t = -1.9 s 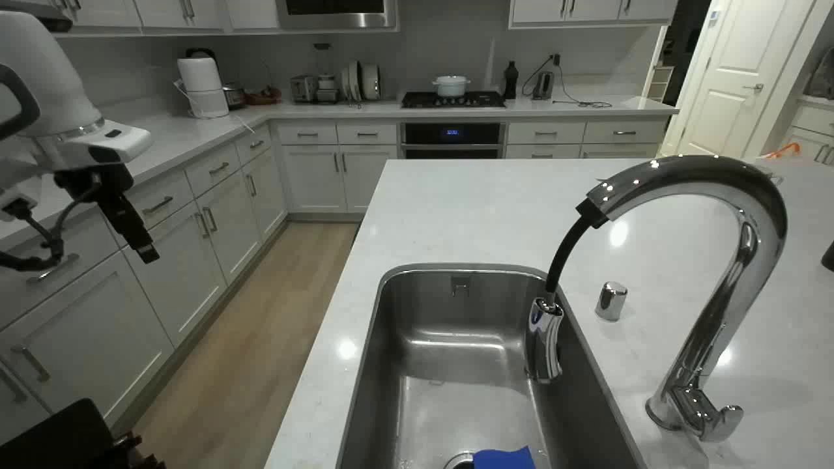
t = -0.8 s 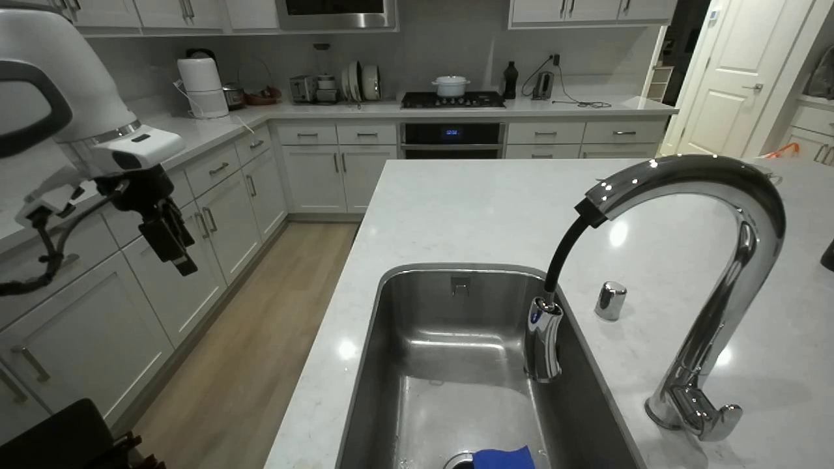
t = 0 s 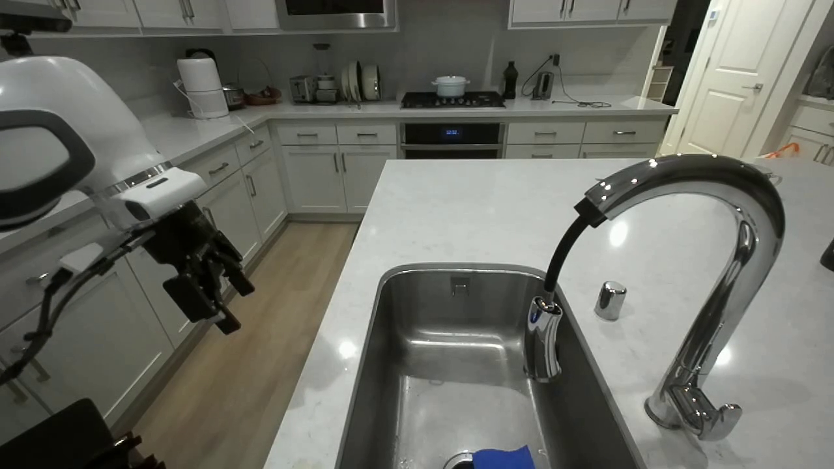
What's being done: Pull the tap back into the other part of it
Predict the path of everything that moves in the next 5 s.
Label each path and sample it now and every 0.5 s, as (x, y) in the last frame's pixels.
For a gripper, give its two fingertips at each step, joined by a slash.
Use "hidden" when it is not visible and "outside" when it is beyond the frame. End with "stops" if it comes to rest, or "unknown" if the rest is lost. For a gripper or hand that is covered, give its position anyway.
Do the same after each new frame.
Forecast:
gripper: (234, 328)/(247, 294) (280, 335)/(298, 297) (310, 372)/(334, 324) (349, 361)/(364, 316) (416, 417)/(417, 361) (489, 406)/(474, 353) (507, 319)/(488, 286) (527, 337)/(510, 300) (538, 359)/(525, 316) (547, 365)/(535, 319) (557, 360)/(549, 334)

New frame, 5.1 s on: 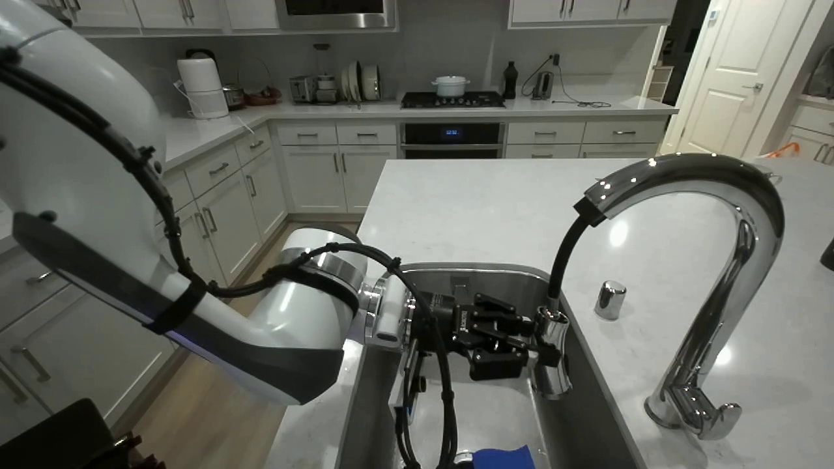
chrome faucet spray head: (553, 353) (551, 351) (547, 342) (542, 328) (544, 309) (547, 294) (547, 285) (547, 279) (547, 276) (547, 269) (545, 261)
gripper: (557, 358)/(551, 335) (556, 355)/(550, 334) (555, 351)/(549, 329) (549, 339)/(545, 315) (549, 316)/(545, 293) (556, 302)/(551, 279) (557, 290)/(551, 267) (555, 288)/(547, 265) (559, 283)/(549, 262) (559, 277)/(550, 255) (557, 268)/(548, 247)

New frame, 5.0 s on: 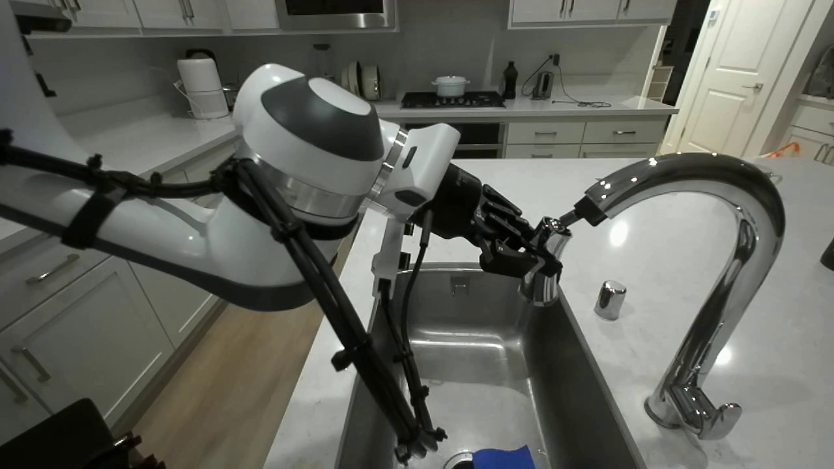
chrome faucet spray head: (545, 261) (556, 253) (556, 249) (555, 245) (560, 248) (570, 256) (574, 262) stops
gripper: (557, 268)/(548, 247) (567, 263)/(560, 239) (571, 264)/(565, 237) (567, 259)/(561, 232) (570, 256)/(563, 229) (575, 257)/(565, 232) (601, 266)/(582, 244) (631, 243)/(586, 201) (563, 271)/(537, 232) (482, 262)/(469, 231) (446, 247)/(442, 220)

